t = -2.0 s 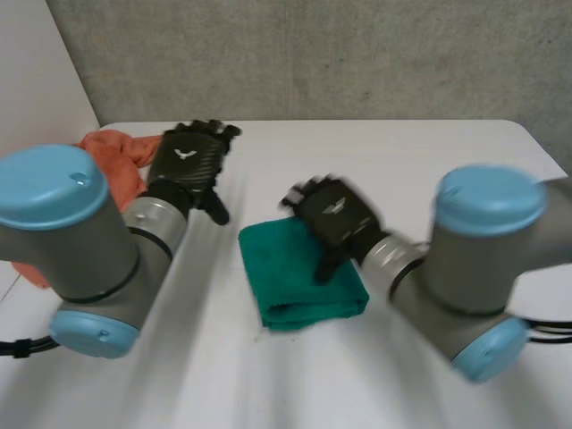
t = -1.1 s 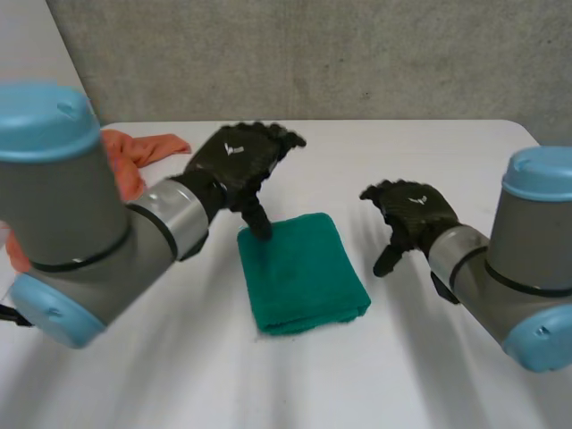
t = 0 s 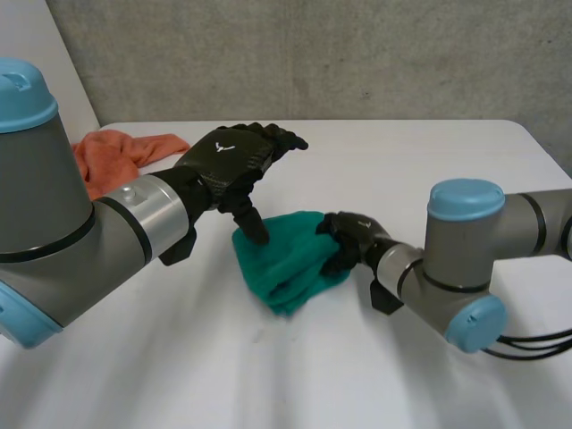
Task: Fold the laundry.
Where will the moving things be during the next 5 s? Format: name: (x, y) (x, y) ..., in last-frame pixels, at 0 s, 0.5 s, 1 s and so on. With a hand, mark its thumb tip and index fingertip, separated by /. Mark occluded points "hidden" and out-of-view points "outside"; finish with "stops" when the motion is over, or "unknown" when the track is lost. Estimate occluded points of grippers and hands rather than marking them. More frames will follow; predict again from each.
folded green towel: (292, 259) (404, 227) (517, 194) (539, 188) stops
orange towel: (89, 197) (89, 197) (89, 197) (89, 197) (89, 197) (144, 215) (234, 245) (304, 306) (297, 304) (302, 305) (304, 272)
left robot hand: (262, 240)/(306, 147) (263, 247)/(306, 156) (265, 254)/(306, 165) (191, 240)/(222, 160) (99, 220)/(118, 151) (148, 235)/(169, 168) (291, 273)/(322, 202) (231, 277)/(265, 195) (167, 240)/(205, 180) (200, 236)/(228, 194) (186, 172)/(208, 134)
right robot hand: (325, 272)/(317, 231) outside outside outside (357, 259)/(310, 185) (384, 255)/(342, 179) (430, 248)/(396, 170) (437, 282)/(397, 209) (383, 393)/(336, 306) (400, 383)/(360, 324) (405, 207)/(370, 153)

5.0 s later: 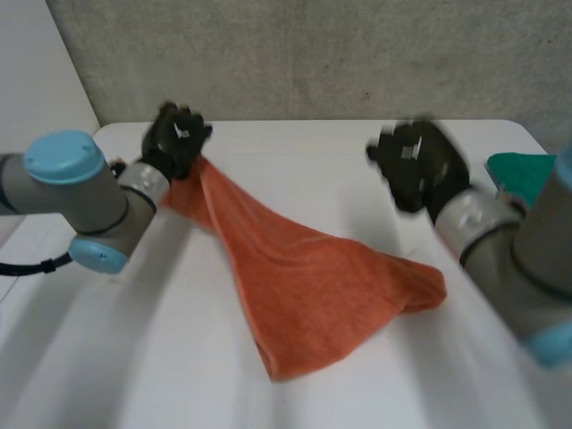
orange towel: (304, 272) (288, 275) (263, 254) (258, 245) (271, 236) (304, 234) (315, 222) (315, 238) stops
left robot hand: (186, 172)/(208, 134) (190, 249)/(217, 194) (154, 184)/(176, 118) (154, 176)/(176, 112) (168, 186)/(190, 128) (196, 222)/(217, 174) (198, 265)/(223, 216) (181, 235)/(210, 155) (173, 233)/(198, 176) (192, 256)/(221, 214) (187, 240)/(214, 207)
right robot hand: (405, 207)/(370, 153) (403, 194)/(381, 139) (318, 348)/(283, 261) (294, 343)/(266, 282) (366, 251)/(335, 204) (428, 204)/(391, 167) (425, 245)/(378, 213) (428, 296)/(399, 224) (432, 332)/(399, 253) (432, 332)/(400, 253) (423, 309)/(403, 236)

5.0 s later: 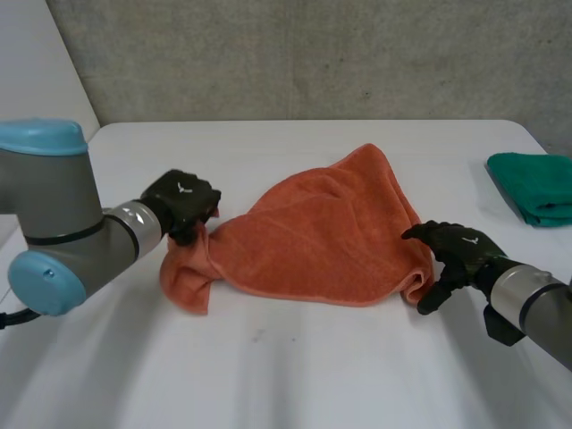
orange towel: (313, 238) (299, 217) (303, 231) (307, 83) (322, 195) (318, 231) (314, 230) (295, 226) (298, 240) (299, 248) (299, 247)
left robot hand: (187, 240)/(214, 207) (166, 185)/(193, 143) (162, 188)/(180, 153) (134, 69)/(144, 42) (160, 226)/(181, 180) (153, 246)/(181, 175) (156, 243)/(183, 194) (149, 209)/(171, 172) (159, 206)/(175, 177) (163, 198)/(174, 174) (164, 194)/(174, 170)
right robot hand: (423, 309)/(403, 236) (433, 249)/(419, 219) (465, 192)/(430, 154) outside (420, 286)/(383, 247) (428, 286)/(386, 242) (433, 282)/(392, 236) (448, 242)/(412, 197) (446, 257)/(427, 222) (446, 294)/(433, 244) (433, 301)/(434, 233)

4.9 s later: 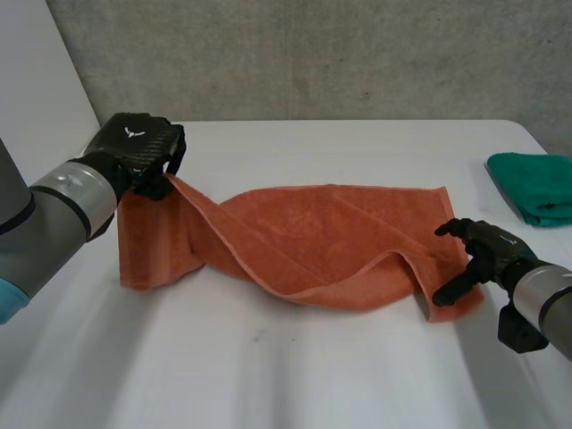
orange towel: (299, 247) (299, 247) (299, 247) (302, 235) (302, 131) (286, 107) (296, 204) (305, 240) (312, 248) (318, 248) (318, 248)
left robot hand: (164, 194)/(174, 170) (162, 195)/(172, 172) (162, 196)/(172, 173) (115, 191)/(126, 167) (100, 77)/(107, 51) (120, 120)/(129, 80) (108, 249)/(132, 207) (136, 246)/(156, 209) (162, 212)/(179, 166) (160, 206)/(181, 137) (160, 231)/(178, 151)
right robot hand: (437, 300)/(437, 232) (417, 302)/(421, 237) (446, 294)/(442, 257) (530, 228)/(489, 186) (507, 63)/(487, 37) (450, 115)/(428, 79) (462, 232)/(425, 193) (462, 242)/(431, 210) (474, 195)/(453, 152) (503, 197)/(479, 133) (510, 284)/(481, 230)

